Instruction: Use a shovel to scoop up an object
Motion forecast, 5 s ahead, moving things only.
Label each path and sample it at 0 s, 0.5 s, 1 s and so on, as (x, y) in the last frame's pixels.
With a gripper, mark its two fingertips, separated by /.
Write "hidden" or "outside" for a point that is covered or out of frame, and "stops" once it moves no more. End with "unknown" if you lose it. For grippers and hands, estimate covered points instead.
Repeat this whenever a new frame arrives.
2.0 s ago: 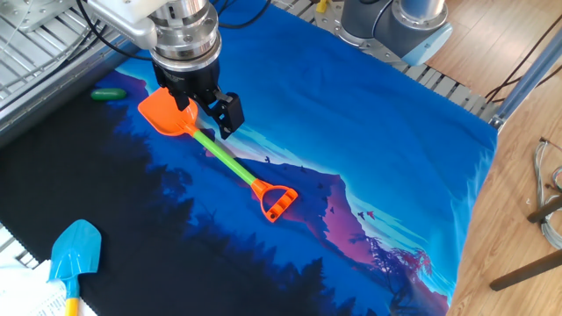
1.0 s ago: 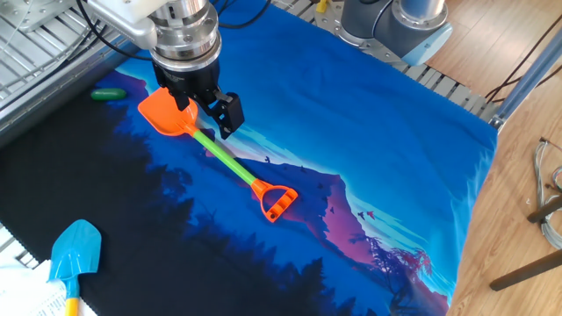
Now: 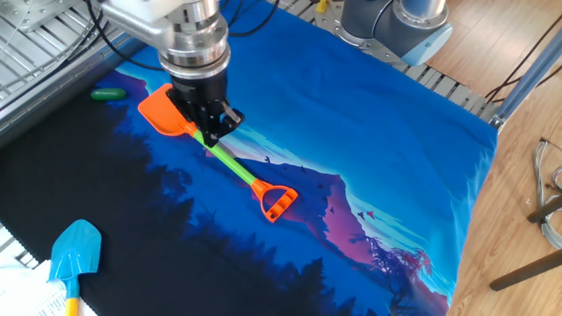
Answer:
gripper: (213, 142)/(212, 141) (211, 131)/(205, 130) (208, 132)/(187, 139) (213, 132)/(187, 147) (222, 131)/(197, 150) (219, 138)/(194, 155) (212, 150)/(185, 166) (210, 151)/(181, 169) (211, 140)/(181, 163) (226, 129)/(199, 158) (239, 127)/(215, 157)

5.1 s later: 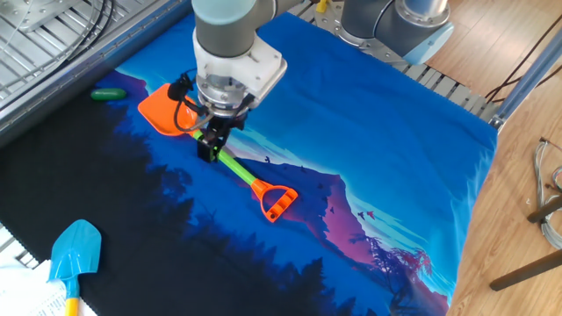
orange toy shovel with green shaft: (213, 148) (213, 148) (213, 148) (215, 147) (219, 142) (224, 137) (226, 135) (223, 131) (218, 123) (214, 117) (211, 118)
gripper: (239, 129)/(215, 158) (236, 138)/(213, 166) (239, 142)/(217, 168) (246, 151)/(229, 170) (247, 155)/(238, 165) (251, 148)/(244, 155) (253, 145)/(246, 153) (249, 137)/(242, 145) (245, 128)/(239, 136) (240, 121)/(234, 129) (236, 124)/(229, 131)

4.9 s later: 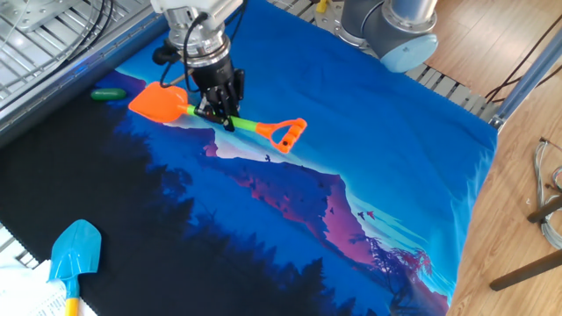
orange toy shovel with green shaft: (212, 117) (207, 121) (203, 120) (202, 119) (196, 115) (193, 114) (190, 114) (189, 113) (185, 106) (187, 104) (191, 107)
gripper: (238, 122)/(231, 129) (232, 127)/(226, 134) (227, 125)/(221, 131) (227, 123)/(222, 129) (222, 122)/(218, 126) (215, 122)/(211, 126) (210, 125)/(207, 127) (210, 123)/(206, 126) (208, 114)/(205, 117) stops

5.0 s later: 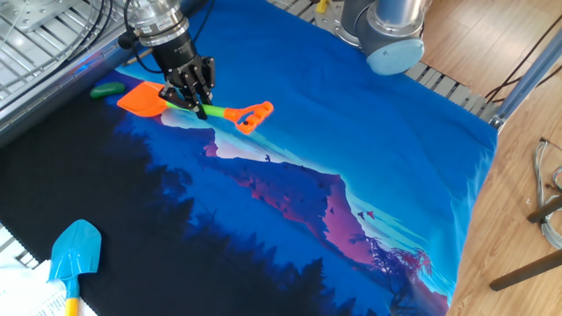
orange toy shovel with green shaft: (191, 107) (187, 106) (182, 102) (177, 98) (171, 94) (166, 91) (163, 90) (161, 88) (162, 89) (165, 91) (167, 92)
small green toy cucumber: (107, 90) (107, 89) (106, 87) (103, 86) (97, 83) (92, 80) stops
gripper: (210, 113)/(207, 116) (207, 113)/(204, 116) (202, 109)/(199, 111) (197, 105)/(194, 107) (192, 102)/(189, 104) (186, 99)/(184, 101) (183, 97)/(181, 100) (177, 96)/(175, 98) (179, 98)/(178, 99) (186, 102)/(185, 103) (185, 100)/(184, 101)

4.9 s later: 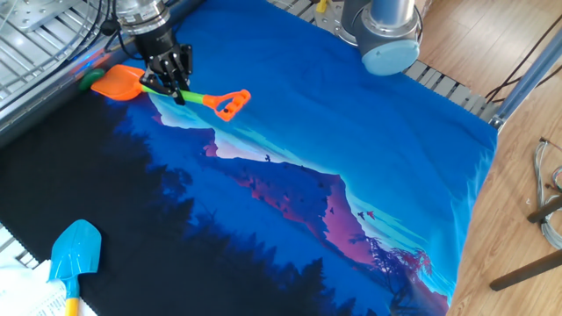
small green toy cucumber: (92, 79) (92, 79) (92, 79) (91, 78) (91, 78) (91, 79) (92, 80) (97, 84) (106, 90) (125, 84) (142, 84)

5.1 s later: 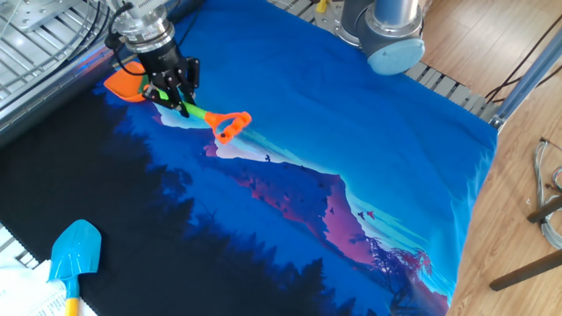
orange toy shovel with green shaft: (173, 102) (180, 111) (183, 121) (183, 122) (183, 121) (182, 118) (187, 117) (191, 117) (193, 120) (194, 124) (194, 126)
small green toy cucumber: (145, 84) (154, 95) (160, 98) hidden hidden hidden hidden hidden hidden hidden hidden
gripper: (192, 113)/(191, 113) (197, 122)/(196, 123) (199, 134)/(198, 134) (199, 137)/(198, 137) (198, 137)/(197, 138) (194, 134)/(193, 134) (196, 133)/(196, 134) (202, 136)/(201, 137) (206, 138)/(194, 142) (212, 135)/(180, 145) (206, 138)/(192, 143)

